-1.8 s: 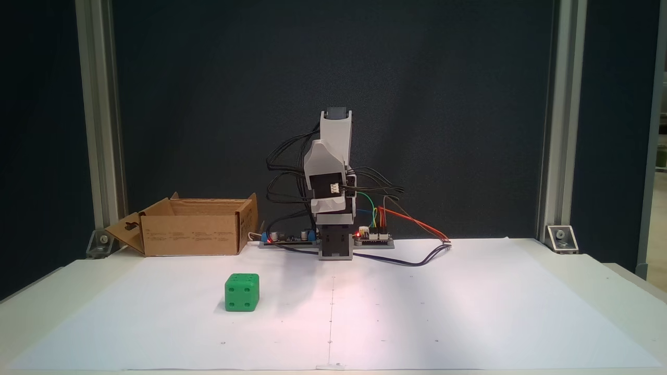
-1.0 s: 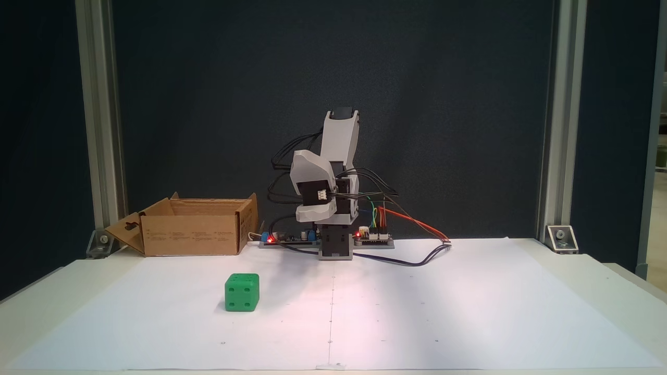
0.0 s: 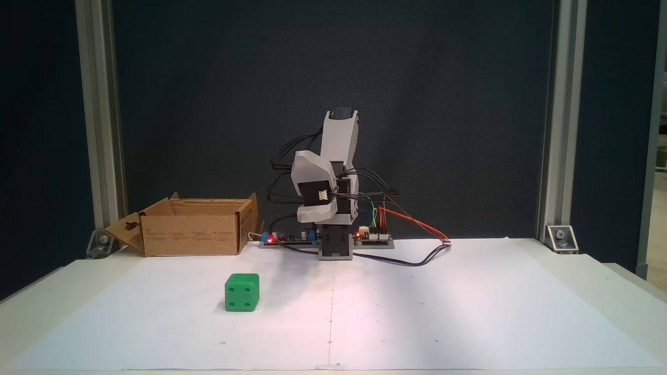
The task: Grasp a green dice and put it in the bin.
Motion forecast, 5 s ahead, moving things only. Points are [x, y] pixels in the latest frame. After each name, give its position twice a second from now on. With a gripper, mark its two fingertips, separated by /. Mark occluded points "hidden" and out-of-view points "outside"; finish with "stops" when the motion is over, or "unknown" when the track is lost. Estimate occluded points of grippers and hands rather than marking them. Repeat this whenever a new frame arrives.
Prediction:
gripper: [314, 133]/[317, 177] [318, 133]/[321, 177] [321, 172]/[326, 216] [298, 142]/[308, 184] [269, 189]/[283, 201] [262, 160]/[268, 175] [252, 213]/[259, 214] [223, 221]/[235, 223] [214, 231]/[228, 232] [217, 268]/[231, 264] [212, 282]/[227, 276]

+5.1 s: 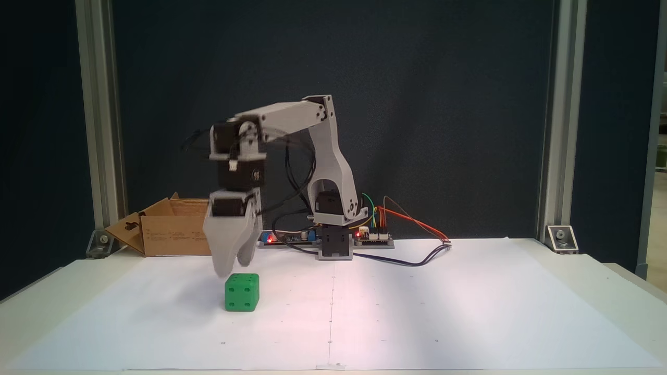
green dice: [242, 293] [242, 293] [242, 293] [242, 293] [248, 260] [237, 227] [215, 193] hidden hidden hidden hidden
gripper: [209, 285]/[224, 279] [217, 308]/[232, 299] [222, 317]/[235, 306] [222, 320]/[232, 311] [225, 319]/[231, 314] [188, 186]/[201, 193] [161, 168]/[178, 174] [164, 202]/[180, 207] [137, 162]/[167, 179] [166, 138]/[202, 169] [321, 206]/[329, 236]

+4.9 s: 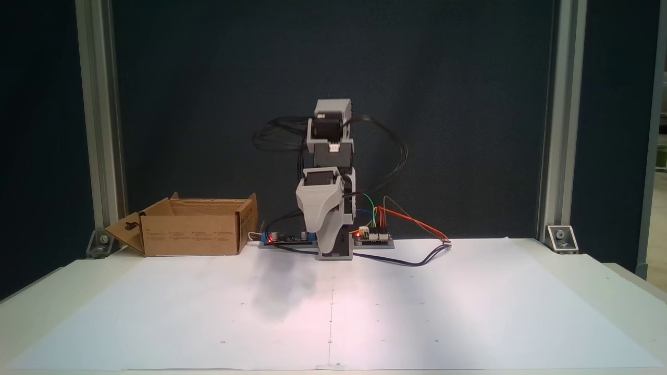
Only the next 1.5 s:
gripper: [322, 215]/[330, 240] [311, 190]/[319, 230] [331, 178]/[337, 221] [324, 118]/[327, 158]

